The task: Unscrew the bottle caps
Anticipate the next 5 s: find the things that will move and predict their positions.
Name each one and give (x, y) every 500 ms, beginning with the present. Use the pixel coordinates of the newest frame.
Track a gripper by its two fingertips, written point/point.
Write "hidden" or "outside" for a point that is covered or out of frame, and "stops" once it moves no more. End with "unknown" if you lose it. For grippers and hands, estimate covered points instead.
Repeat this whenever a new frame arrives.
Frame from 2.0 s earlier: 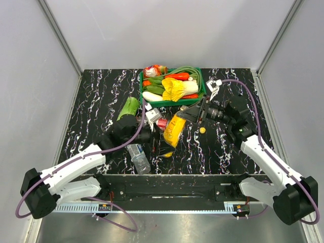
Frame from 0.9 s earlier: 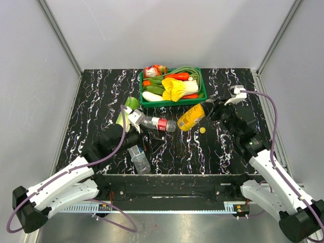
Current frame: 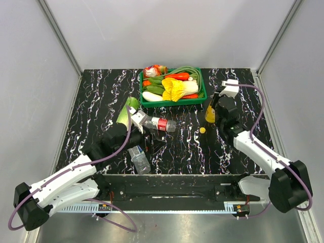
yellow juice bottle: (213, 109) (212, 113) (212, 116) stops
clear water bottle with blue-green label: (138, 157) (138, 157) (138, 157) (138, 157) (138, 157) (140, 157) (144, 156) (150, 149) (155, 140) (159, 140) (164, 139)
white and blue bottle cap: hidden hidden hidden hidden hidden hidden hidden hidden (161, 117) (166, 116) (171, 115)
robot's left gripper: (155, 132)/(166, 142) (155, 133)/(166, 142) (155, 132)/(166, 142) (149, 134)/(162, 141) (136, 138)/(152, 138) (131, 152)/(147, 150) (136, 155)/(151, 154) (144, 150)/(154, 151) (156, 137)/(164, 143) (167, 135)/(173, 144) (169, 135)/(175, 144)
robot's right gripper: (217, 93)/(224, 94) (217, 95)/(223, 97) (215, 100)/(227, 103) (211, 99)/(229, 102) (209, 97)/(227, 100) (206, 100)/(224, 102) (206, 100)/(223, 102) (203, 100)/(220, 101) (188, 104)/(201, 101) (176, 108)/(180, 104) (173, 116)/(173, 112)

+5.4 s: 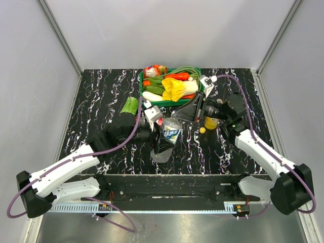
clear water bottle with blue-green label: (167, 139) (168, 136) (170, 132) (170, 132) (168, 130) (166, 128) (164, 126) (163, 125) (163, 125) (165, 127) (168, 132)
white and blue bottle cap: (175, 114) (177, 112) (180, 109) (180, 109) (178, 110) (176, 109) (174, 106) (174, 105) (175, 106) (176, 108) (176, 112)
robot's left gripper: (169, 135)/(175, 144) (163, 128)/(172, 142) (166, 133)/(174, 146) (168, 136)/(174, 145) (163, 135)/(170, 143) (155, 131)/(165, 138) (152, 129)/(163, 135) (153, 128)/(163, 135) (153, 128)/(163, 135) (158, 131)/(167, 138) (163, 138)/(170, 146)
robot's right gripper: (172, 114)/(172, 113) (175, 111)/(176, 109) (178, 109)/(179, 107) (179, 109)/(180, 107) (179, 107)/(186, 103) (176, 101)/(185, 100) (173, 103)/(180, 104) (172, 102)/(176, 103) (173, 102)/(175, 103) (176, 105)/(178, 105) (174, 111)/(175, 109)

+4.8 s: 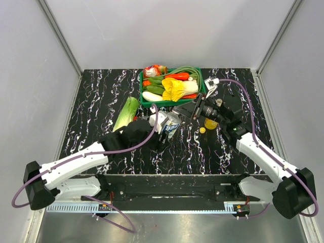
clear water bottle with blue-green label: (167, 129) (169, 137) (170, 141) (171, 144) (170, 138) (166, 128) (164, 125) (166, 126) (168, 127) (169, 131) (172, 138)
white and blue bottle cap: (176, 110) (177, 115) (180, 118) (182, 121) (179, 116) (175, 111) (174, 107) (177, 106) (178, 107) (180, 111) (182, 116)
robot's left gripper: (161, 135)/(169, 142) (169, 142)/(173, 151) (175, 151)/(175, 160) (176, 151)/(175, 161) (171, 144)/(174, 153) (159, 135)/(168, 143) (153, 130)/(164, 137) (155, 129)/(166, 136) (156, 130)/(166, 137) (164, 136)/(172, 144) (176, 145)/(178, 155)
robot's right gripper: (174, 108)/(176, 107) (176, 114)/(176, 111) (180, 119)/(178, 115) (183, 118)/(184, 104) (181, 112)/(185, 103) (176, 106)/(183, 102) (174, 106)/(180, 104) (174, 105)/(177, 104) (176, 106)/(178, 106) (176, 109)/(178, 108) (178, 116)/(179, 112)

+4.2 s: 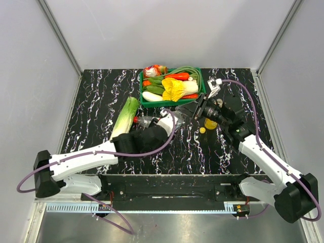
clear water bottle with blue-green label: (168, 128) (171, 134) (173, 141) (174, 145) (174, 143) (173, 136) (171, 128) (169, 127) (169, 128) (170, 133) (170, 142)
white and blue bottle cap: (179, 108) (181, 114) (183, 119) (185, 123) (185, 122) (182, 116) (180, 110) (180, 108) (180, 109) (180, 113) (181, 120)
robot's left gripper: (159, 132)/(169, 139) (169, 140)/(175, 149) (179, 149)/(180, 159) (179, 152)/(179, 162) (177, 151)/(178, 161) (167, 141)/(174, 150) (160, 132)/(170, 140) (158, 131)/(168, 138) (160, 132)/(170, 139) (168, 138)/(174, 146) (174, 149)/(174, 159)
robot's right gripper: (177, 108)/(179, 107) (176, 112)/(177, 110) (180, 121)/(179, 116) (182, 127)/(179, 112) (184, 122)/(184, 106) (179, 108)/(186, 101) (176, 108)/(184, 106) (178, 108)/(181, 107) (179, 108)/(181, 107) (179, 111)/(180, 110) (180, 121)/(180, 118)

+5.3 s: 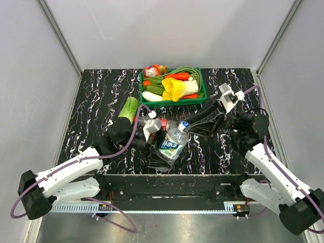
clear water bottle with blue-green label: (171, 148) (172, 147) (172, 142) (172, 134) (170, 128) (169, 127) (170, 129) (171, 140) (172, 151) stops
white and blue bottle cap: (184, 126) (184, 126) (184, 120) (181, 114) (180, 110) (180, 108) (180, 110) (182, 119) (187, 130) (189, 133) (185, 133)
robot's left gripper: (176, 155)/(173, 165) (177, 155)/(174, 165) (174, 147)/(175, 157) (166, 138)/(174, 147) (160, 133)/(170, 140) (159, 132)/(170, 139) (163, 134)/(172, 141) (173, 147)/(175, 157) (177, 159)/(173, 169) (177, 162)/(171, 172) (175, 161)/(170, 172)
robot's right gripper: (184, 126)/(182, 122) (189, 138)/(184, 116) (183, 122)/(184, 107) (178, 111)/(186, 104) (177, 110)/(183, 107) (179, 107)/(181, 106) (179, 108)/(181, 107) (180, 119)/(180, 116) (187, 130)/(185, 125) (189, 133)/(188, 127) (188, 135)/(185, 114)

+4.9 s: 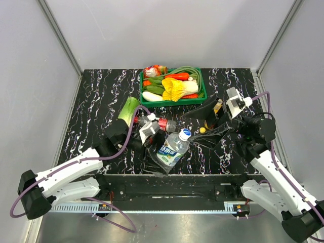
clear water bottle with blue-green label: (171, 153) (170, 145) (170, 136) (167, 129) (166, 127) (167, 133) (169, 141) (170, 151) (169, 155) (162, 141) (149, 127)
white and blue bottle cap: (185, 134) (182, 125) (180, 117) (177, 110) (176, 109) (178, 114) (180, 120) (184, 126) (185, 120) hidden hidden
robot's left gripper: (175, 162)/(170, 172) (174, 154)/(173, 164) (164, 139)/(170, 147) (157, 134)/(166, 142) (156, 133)/(165, 141) (157, 133)/(167, 141) (168, 144)/(173, 153) (174, 157)/(172, 168) (173, 163)/(169, 174) (168, 150)/(168, 159) (152, 134)/(156, 137)
robot's right gripper: (189, 136)/(185, 115) (187, 131)/(186, 111) (180, 113)/(185, 103) (175, 108)/(183, 105) (173, 107)/(176, 106) (174, 107)/(176, 106) (177, 115)/(177, 112) (183, 127)/(182, 122) (184, 122)/(183, 117) (184, 111)/(186, 109) (177, 129)/(180, 128)

